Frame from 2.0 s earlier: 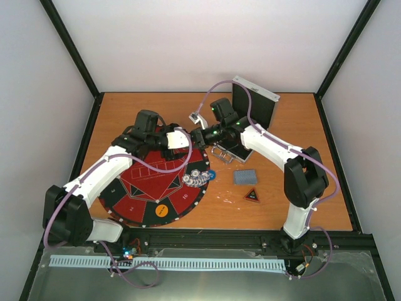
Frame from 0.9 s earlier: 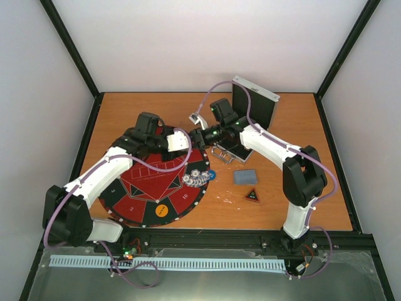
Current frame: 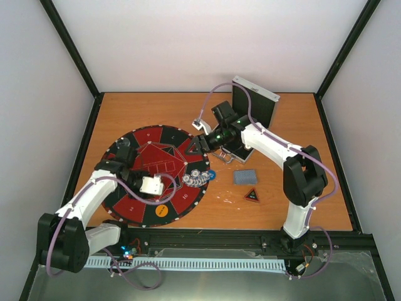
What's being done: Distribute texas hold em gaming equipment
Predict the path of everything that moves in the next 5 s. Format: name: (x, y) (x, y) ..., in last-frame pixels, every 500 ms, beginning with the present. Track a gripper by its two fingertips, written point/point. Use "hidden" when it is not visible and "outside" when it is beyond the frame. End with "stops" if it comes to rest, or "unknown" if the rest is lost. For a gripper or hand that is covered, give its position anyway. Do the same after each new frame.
robot's left gripper: (156, 187)/(154, 197) (152, 206)/(146, 214) (152, 206)/(146, 215) (154, 203)/(146, 215) (158, 196)/(144, 216) (159, 178)/(148, 202) (144, 121)/(159, 140) (111, 131)/(132, 133) stops
robot's right gripper: (185, 153)/(193, 152) (187, 155)/(196, 154) (188, 155)/(197, 153) (191, 154)/(200, 152) (195, 151)/(205, 149) (201, 139)/(213, 136) (217, 124)/(237, 118) (235, 147)/(256, 141) (238, 175)/(260, 172) (238, 173)/(259, 171) (235, 176)/(256, 177)

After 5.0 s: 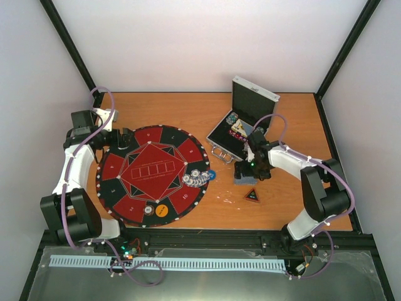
deck of blue-backed cards: (245, 177) (244, 178) (239, 180) (230, 182) (224, 184) stops
robot's left gripper: (114, 132)/(134, 133) (115, 132)/(135, 134) (115, 132)/(135, 134) (115, 132)/(135, 134) (120, 132)/(138, 135) (179, 132)/(191, 146) (221, 168)/(227, 187) (223, 171)/(229, 190) (220, 174)/(226, 194) (225, 171)/(229, 191) (224, 173)/(229, 194)
robot's right gripper: (235, 177)/(256, 177) (235, 177)/(256, 176) (232, 180)/(254, 178) (223, 184)/(243, 180) (214, 187)/(235, 181) (223, 172)/(244, 169) (251, 160)/(273, 162) (251, 163)/(273, 165) stops

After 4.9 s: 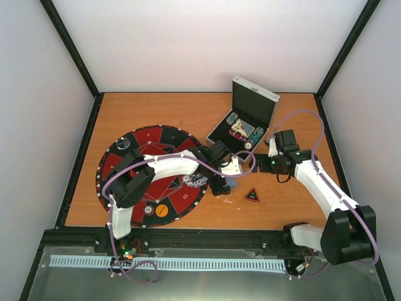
deck of blue-backed cards: (226, 182) (226, 183) (225, 184) (222, 184) (190, 164) (167, 170) (165, 167) (165, 164) (164, 163) (161, 161) (157, 158)
robot's left gripper: (225, 174)/(229, 194) (222, 175)/(226, 195) (224, 180)/(226, 194) (218, 180)/(219, 192) (187, 153)/(191, 166) (159, 167)/(165, 180) (158, 163)/(164, 176) (159, 160)/(166, 171) (150, 156)/(165, 176) (137, 154)/(154, 175) (142, 151)/(156, 174)
robot's right gripper: (250, 165)/(272, 167) (250, 164)/(272, 166) (248, 164)/(268, 166) (243, 161)/(261, 164) (217, 144)/(229, 143) (166, 146)/(175, 142) (166, 157)/(173, 154) (163, 163)/(167, 162) (163, 160)/(164, 160) (162, 158)/(162, 157) (159, 154)/(160, 154)

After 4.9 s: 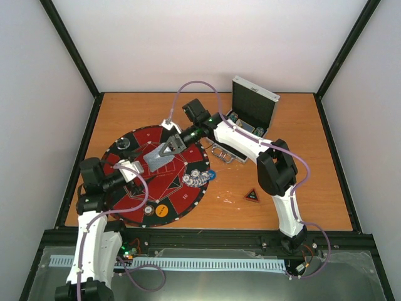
deck of blue-backed cards: (158, 158) (152, 157) (149, 156) (148, 156) stops
blue-backed playing card: hidden hidden hidden hidden hidden hidden (154, 152) (156, 150) (158, 148) (161, 143) (175, 137)
robot's left gripper: (142, 152)/(156, 175) (143, 149)/(154, 168) (143, 150)/(152, 165) (143, 150)/(152, 164) (143, 152)/(151, 164) stops
robot's right gripper: (160, 155)/(161, 155) (151, 153)/(152, 153) (149, 154)/(150, 154) (149, 154)/(150, 154) (150, 155)/(155, 153) (155, 153)/(161, 151) (156, 150)/(159, 149) (159, 150)/(161, 149) (162, 146)/(162, 146) (165, 140)/(165, 140) (178, 132)/(178, 132)

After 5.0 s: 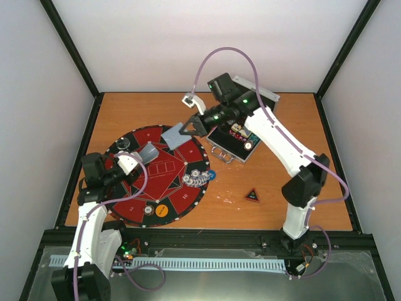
blue-backed playing card: (176, 136) (179, 193) (177, 209) stops
blue-backed playing card: hidden hidden hidden hidden hidden hidden hidden hidden (162, 152) (180, 139) (201, 161)
robot's right gripper: (180, 133)/(180, 133) (186, 192)/(186, 192) (180, 207)/(180, 207) (178, 202)/(188, 198) (172, 153)/(185, 144) (150, 154)/(161, 144) (155, 154)/(162, 148) (159, 152)/(162, 149) (165, 149)/(165, 149) (182, 135)/(182, 135) (224, 179)/(224, 179)

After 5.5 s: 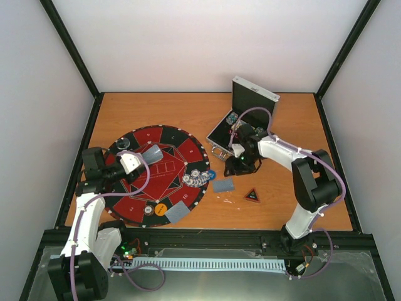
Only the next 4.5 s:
blue-backed playing card: hidden hidden hidden hidden (163, 153) (176, 152) (192, 176) (177, 203) (177, 210) (178, 212)
robot's right gripper: (225, 175)/(236, 174) (177, 156)/(190, 148) (155, 159)/(166, 151) (160, 158)/(167, 151) (165, 154)/(165, 154) (179, 143)/(179, 143) (194, 184)/(194, 184) (179, 201)/(180, 201) (178, 209)/(181, 208) (175, 198)/(189, 188)

